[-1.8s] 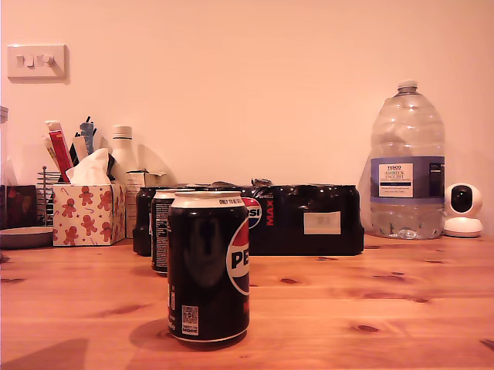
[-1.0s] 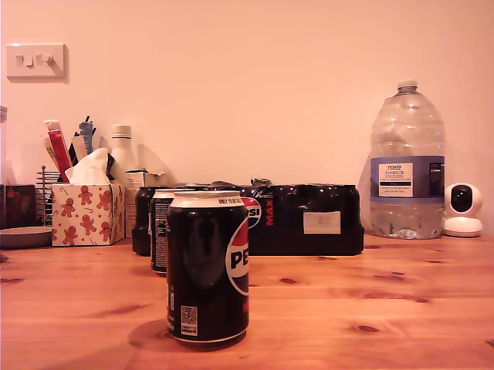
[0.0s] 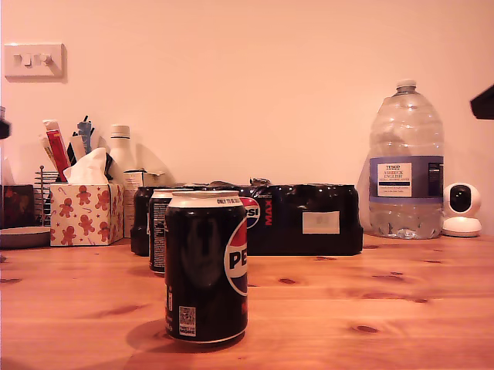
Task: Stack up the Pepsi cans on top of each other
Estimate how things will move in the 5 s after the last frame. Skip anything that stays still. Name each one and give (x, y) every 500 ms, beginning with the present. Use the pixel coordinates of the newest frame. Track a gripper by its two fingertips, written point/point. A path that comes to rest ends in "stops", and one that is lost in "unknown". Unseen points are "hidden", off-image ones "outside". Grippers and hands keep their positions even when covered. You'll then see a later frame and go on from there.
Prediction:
black Pepsi Max can: (173, 232) (173, 232) (173, 232) (173, 232) (173, 232) (173, 232) (172, 232) (169, 223) (166, 191) (176, 148) (194, 102)
left gripper: (10, 129)/(3, 129) (52, 140)/(38, 140) (94, 151)/(73, 151) (144, 170)/(114, 168) (185, 195)/(146, 190) (197, 211)/(156, 205) (194, 219)/(160, 214) (190, 209)/(159, 206) (186, 173)/(157, 175) (197, 129)/(169, 137) (220, 83)/(189, 98)
right gripper: (471, 103)/(475, 115) (471, 107)/(474, 119) (470, 110)/(474, 123) (470, 113)/(474, 125) (474, 117)/(478, 129) (476, 120)/(482, 132) (477, 121)/(482, 133) stops

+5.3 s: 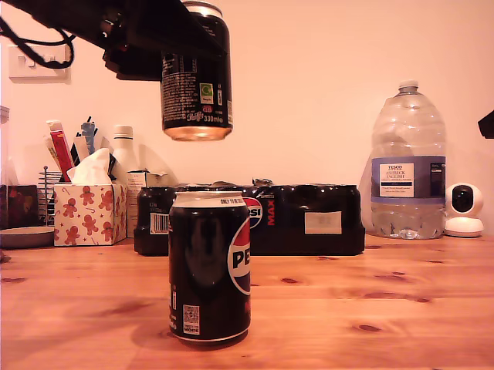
black Pepsi Max can: (196, 72) (198, 73) (199, 75) (201, 76) (201, 75) (201, 91) (207, 106) (203, 116) stops
left gripper: (225, 53)/(192, 72) (227, 52)/(194, 73) (229, 51)/(196, 75) (232, 50)/(198, 76) (233, 50)/(199, 75) (225, 66)/(194, 89) (235, 86)/(201, 105) (234, 98)/(199, 115) (238, 91)/(196, 110) (242, 84)/(192, 106) (248, 50)/(195, 71)

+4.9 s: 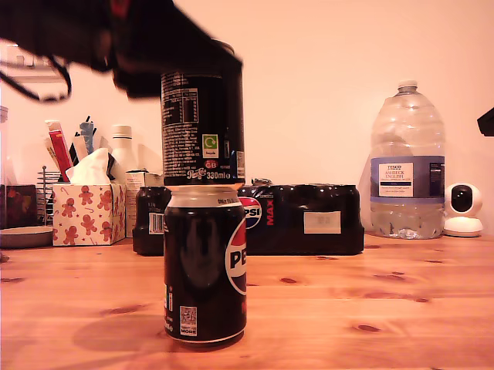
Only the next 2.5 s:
left gripper: (242, 64)/(189, 89) (266, 0)/(217, 5) outside outside (15, 71)/(4, 75) outside

